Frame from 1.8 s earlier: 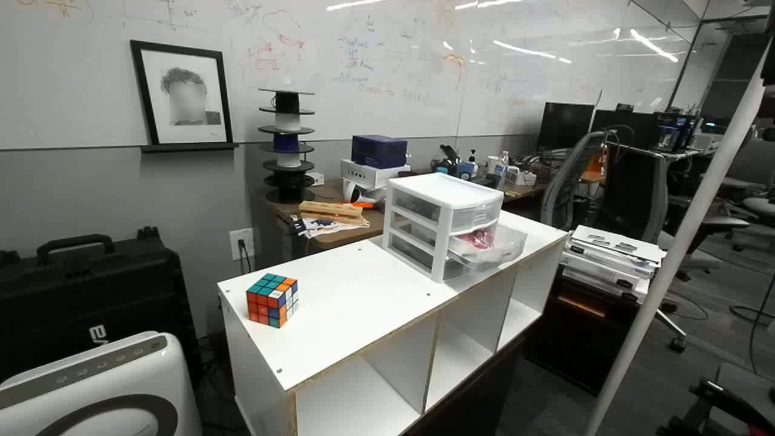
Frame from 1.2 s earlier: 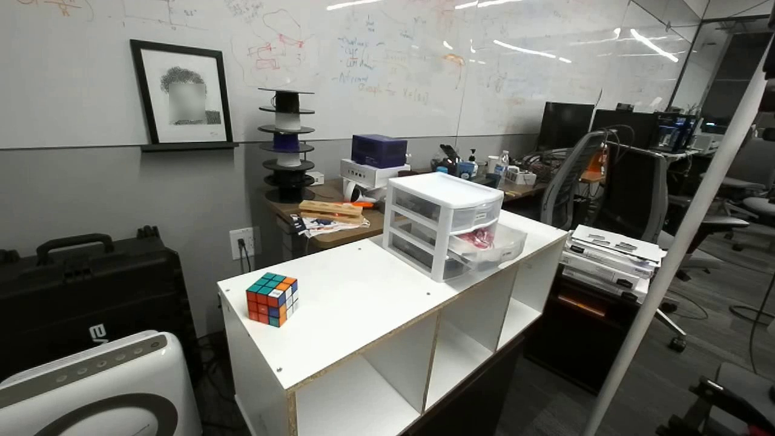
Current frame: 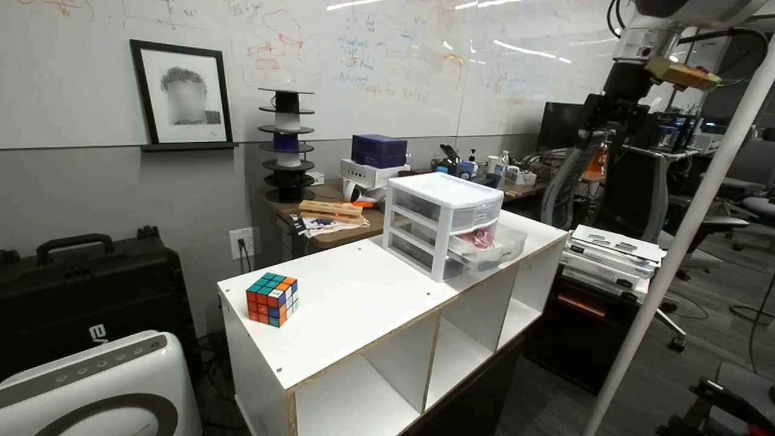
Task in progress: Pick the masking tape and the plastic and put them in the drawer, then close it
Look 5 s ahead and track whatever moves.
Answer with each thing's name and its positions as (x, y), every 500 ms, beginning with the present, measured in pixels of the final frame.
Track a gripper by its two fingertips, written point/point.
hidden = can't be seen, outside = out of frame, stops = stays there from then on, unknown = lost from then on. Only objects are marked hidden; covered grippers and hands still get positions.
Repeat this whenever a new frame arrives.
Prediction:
masking tape roll: (516, 234) (516, 234) (516, 234) (516, 234) (516, 234) (516, 234) (519, 229) (530, 205) (540, 204) (550, 219) (542, 224)
gripper: (611, 154)/(581, 151) (573, 184)/(543, 178) (547, 206)/(516, 200) (533, 219)/(502, 214) (531, 234)/(501, 230) (527, 240)/(504, 238) (528, 241)/(509, 239) (538, 211)/(518, 210) (546, 188)/(525, 188) (551, 211)/(534, 212) (544, 235)/(530, 236)

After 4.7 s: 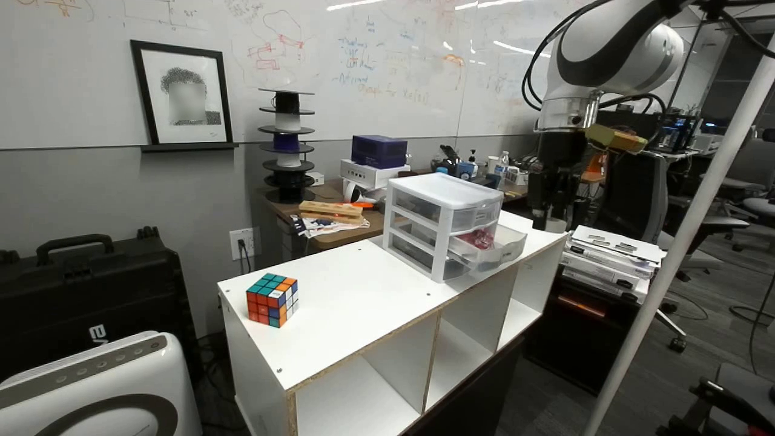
masking tape roll: (555, 225) (532, 222) (511, 220) (504, 231) (501, 243) stops
gripper: (553, 227)/(539, 229) (531, 232)/(518, 234) (510, 218)/(496, 220) (506, 227)/(491, 230) (510, 226)/(488, 230) (513, 209)/(489, 208) (536, 165)/(509, 158) (555, 181)/(523, 171) (556, 183)/(523, 173) (556, 189)/(522, 180) (534, 195)/(501, 186)

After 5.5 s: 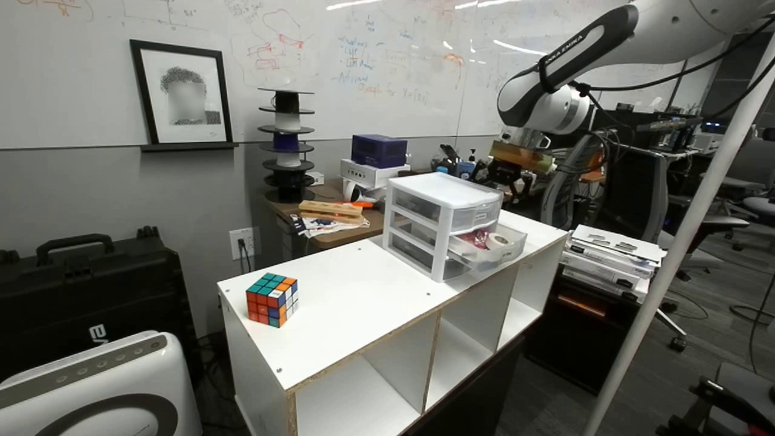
gripper: (507, 210)/(476, 200) (493, 214)/(462, 204) (495, 204)/(465, 194) (486, 219)/(457, 209) (481, 226)/(452, 216) (473, 231)/(454, 224) (466, 228)/(463, 227) (482, 215)/(479, 214) (487, 195)/(484, 194) (490, 193)/(487, 193) (496, 181)/(495, 181)

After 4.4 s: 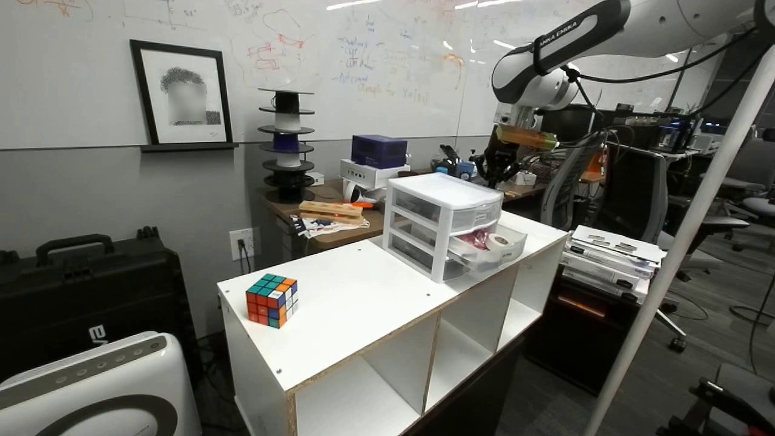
clear plastic bag: hidden hidden hidden (518, 221) (509, 224) (500, 227) (503, 231) (514, 235) (502, 233) (489, 230) (487, 229)
gripper: (489, 194)/(486, 194) (495, 183)/(493, 183) (507, 190)/(505, 190) (514, 208)/(513, 208) (494, 214)/(493, 214) (490, 212)/(489, 211) (501, 211)/(500, 211) (527, 222)/(526, 222) (518, 219)/(517, 219) (495, 215)/(494, 215) (495, 219)/(493, 219)

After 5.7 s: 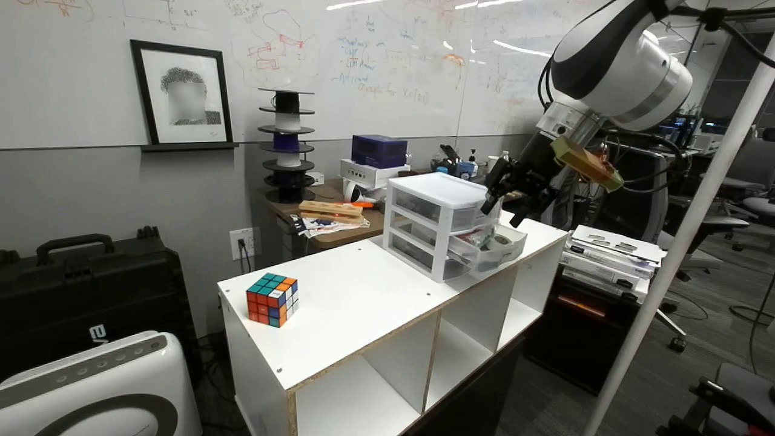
gripper: (511, 226)/(485, 215) (516, 216)/(484, 205) (515, 198)/(484, 188) (542, 206)/(514, 204) (544, 204)/(519, 207) (518, 220)/(497, 220) (500, 228)/(481, 227) (490, 236)/(483, 236) (486, 236)/(485, 236) (490, 221)/(487, 221) (513, 212)/(511, 212)

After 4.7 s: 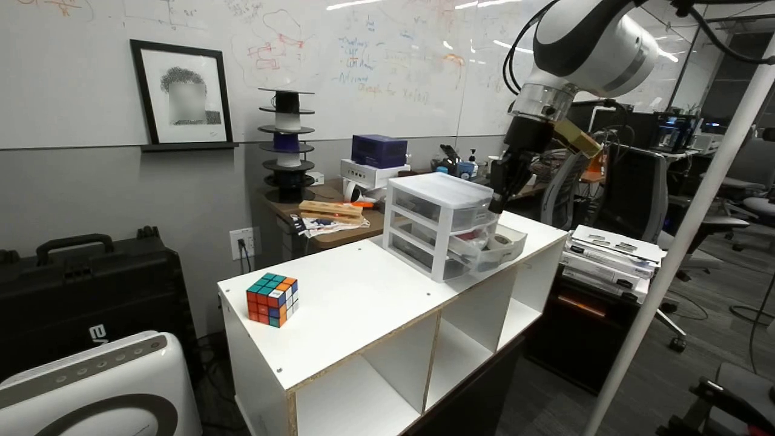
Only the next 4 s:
masking tape roll: (500, 243) (500, 243) (500, 243) (500, 243) (500, 243) (491, 241) (467, 234) stops
clear plastic bag: (481, 236) (481, 236) (481, 236) (481, 236) (481, 236) (474, 236) (454, 232) stops
clear plastic drawer: (477, 239) (477, 239) (477, 239) (477, 239) (477, 239) (467, 236) (446, 229) stops
gripper: (495, 213)/(492, 213) (536, 217)/(534, 217) (579, 224)/(578, 224) (567, 265)/(566, 265) (530, 273)/(529, 275) (505, 267)/(504, 268) (483, 251)/(481, 253) (481, 254)/(479, 255) (491, 239)/(489, 240)

